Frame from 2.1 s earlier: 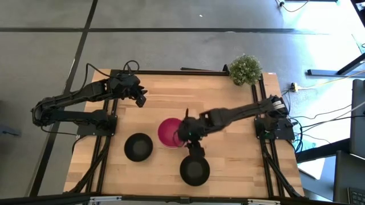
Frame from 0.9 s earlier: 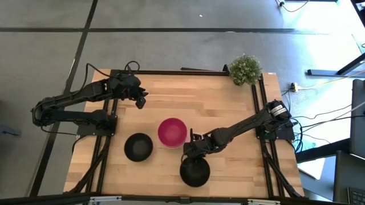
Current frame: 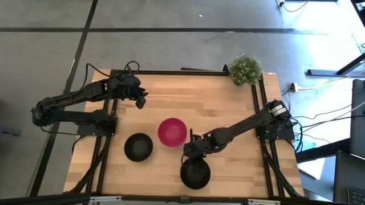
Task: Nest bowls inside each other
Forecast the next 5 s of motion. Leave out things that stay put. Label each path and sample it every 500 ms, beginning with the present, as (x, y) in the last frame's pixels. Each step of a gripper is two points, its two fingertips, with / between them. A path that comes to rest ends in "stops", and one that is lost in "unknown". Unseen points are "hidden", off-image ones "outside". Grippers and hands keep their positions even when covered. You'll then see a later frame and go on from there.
pink bowl: (172, 133) (172, 133) (172, 133) (170, 129) (163, 115) (162, 112) stops
black bowl: (195, 174) (195, 176) (195, 174) (185, 149) (181, 135) (172, 115) (165, 110) (163, 110) stops
robot's left gripper: (145, 90)/(148, 93) (145, 90)/(148, 93) (145, 90)/(148, 93) (145, 90)/(148, 93) (145, 90)/(148, 93) (145, 90)/(148, 93) (145, 90)/(148, 93) (145, 90)/(148, 93) (145, 90)/(148, 93) (144, 109)/(145, 112) (143, 123)/(143, 127)
robot's right gripper: (190, 163)/(190, 158) (191, 164)/(190, 161) (192, 160)/(192, 160) (184, 136)/(184, 136) (180, 121)/(180, 121) (172, 98)/(172, 98) (165, 96)/(165, 96) (162, 98)/(162, 95) (168, 104)/(168, 98) (180, 128)/(179, 123) (189, 133)/(189, 128)

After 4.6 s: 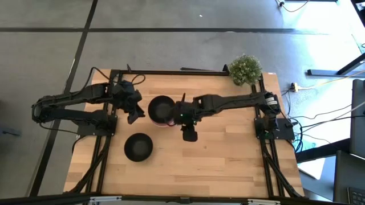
robot's left gripper: (144, 113)/(145, 116) (143, 123)/(143, 126) (143, 119)/(144, 122) (139, 121)/(141, 124) (138, 125)/(139, 129) (131, 117)/(134, 121) (135, 127)/(137, 132) (138, 132)/(139, 137) (137, 132)/(139, 137) (135, 132)/(136, 135) (136, 132)/(136, 132)
robot's right gripper: (182, 131)/(181, 125) (192, 130)/(192, 125) (194, 130)/(194, 124) stops

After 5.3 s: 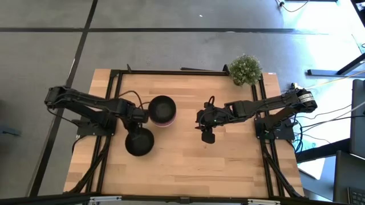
black bowl: (140, 142) (151, 123) (157, 115) (161, 108) (161, 108) (161, 108) (162, 110) (163, 111) (164, 111) stops
robot's left gripper: (136, 132)/(136, 132) (146, 112)/(146, 112) (153, 98)/(153, 98) (155, 100)/(155, 100) (155, 97)/(156, 98) (155, 97)/(156, 99) (156, 97)/(157, 99) (161, 98)/(162, 99) (164, 96)/(165, 98) (164, 94)/(165, 95) (150, 81)/(151, 83)
robot's right gripper: (196, 128)/(196, 123) (196, 127)/(196, 122) (196, 127)/(197, 121) (197, 127)/(197, 122) (197, 127)/(197, 122) (197, 127)/(197, 122) (197, 127)/(197, 122) (198, 123)/(198, 118) (202, 122)/(202, 116) (203, 122)/(203, 117) (207, 115)/(208, 109)

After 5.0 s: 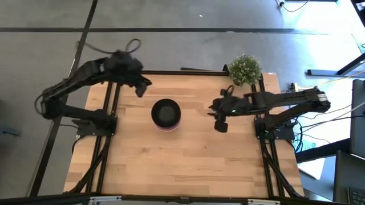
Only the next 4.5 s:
robot's left gripper: (150, 81)/(151, 83) (144, 85)/(144, 87) (148, 96)/(149, 97) (148, 99)/(149, 100) (145, 97)/(146, 98) stops
robot's right gripper: (207, 115)/(208, 109) (217, 109)/(218, 104) (223, 107)/(225, 103) (223, 111)/(225, 107) (228, 106)/(231, 102) stops

